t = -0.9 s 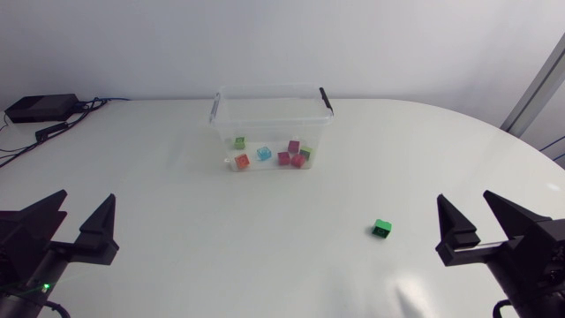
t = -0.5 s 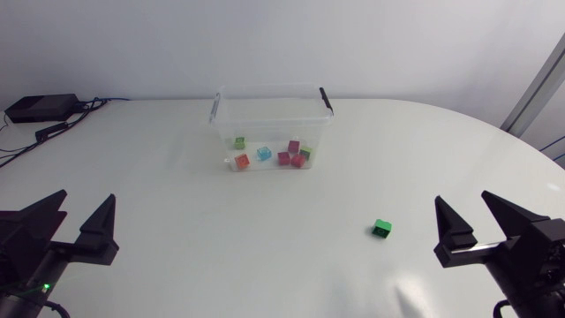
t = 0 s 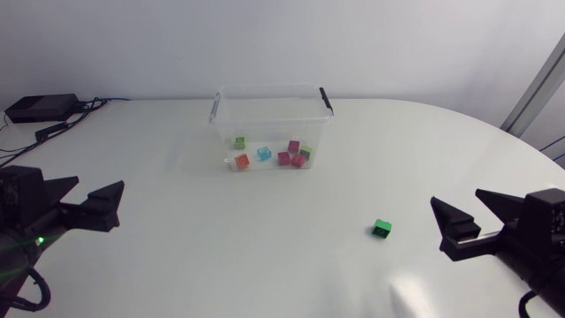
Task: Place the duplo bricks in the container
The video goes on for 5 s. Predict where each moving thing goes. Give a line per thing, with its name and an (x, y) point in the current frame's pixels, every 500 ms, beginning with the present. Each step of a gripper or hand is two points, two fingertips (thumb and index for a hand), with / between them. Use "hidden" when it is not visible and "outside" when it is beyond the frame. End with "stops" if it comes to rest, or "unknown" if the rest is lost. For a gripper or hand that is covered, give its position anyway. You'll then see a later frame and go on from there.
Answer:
green duplo brick: (381, 229) (327, 279) (294, 309) (272, 273) (247, 228) (247, 228) (247, 228) hidden (250, 235) stops
human hand: outside outside (524, 284)/(506, 280) outside outside (535, 274)/(521, 270) (345, 201)/(333, 200) (412, 172)/(396, 172) outside outside outside
robot's left gripper: (82, 181)/(130, 188) (104, 188)/(147, 198) (131, 212)/(166, 233) (131, 218)/(164, 241) (130, 217)/(162, 242) (169, 227)/(196, 254) (208, 217)/(235, 239) (233, 223)/(259, 244) (221, 217)/(249, 236) (233, 223)/(261, 244) (237, 237)/(252, 247)
robot's right gripper: (424, 204)/(470, 196) (393, 213)/(431, 201) (347, 268)/(373, 243) outside/(332, 282) outside/(316, 291) (347, 267)/(372, 228) (399, 244)/(434, 221) (400, 241)/(436, 220) (398, 240)/(433, 220) stops

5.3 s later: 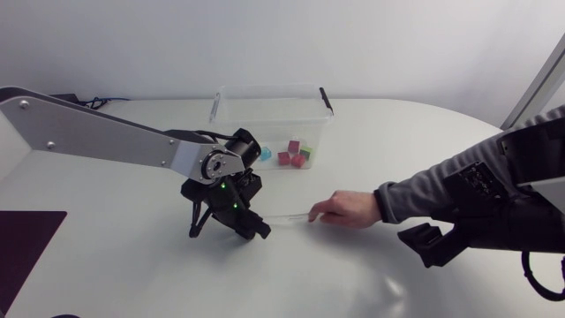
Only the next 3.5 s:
green duplo brick: (250, 235) (252, 203) (254, 171) (256, 140) stops
robot's left gripper: (241, 235)/(251, 241) (230, 206)/(241, 212) (227, 110)/(239, 113) (213, 112)/(240, 123) (161, 105)/(198, 119) (98, 115)/(144, 126) (56, 149)/(110, 157) (60, 176)/(113, 181)
robot's right gripper: (395, 242)/(429, 221) (394, 244)/(428, 223) (395, 243)/(428, 222) (391, 242)/(425, 221) (387, 220)/(425, 203) (476, 138)/(536, 137) (514, 155)/outside (470, 179)/(527, 178)

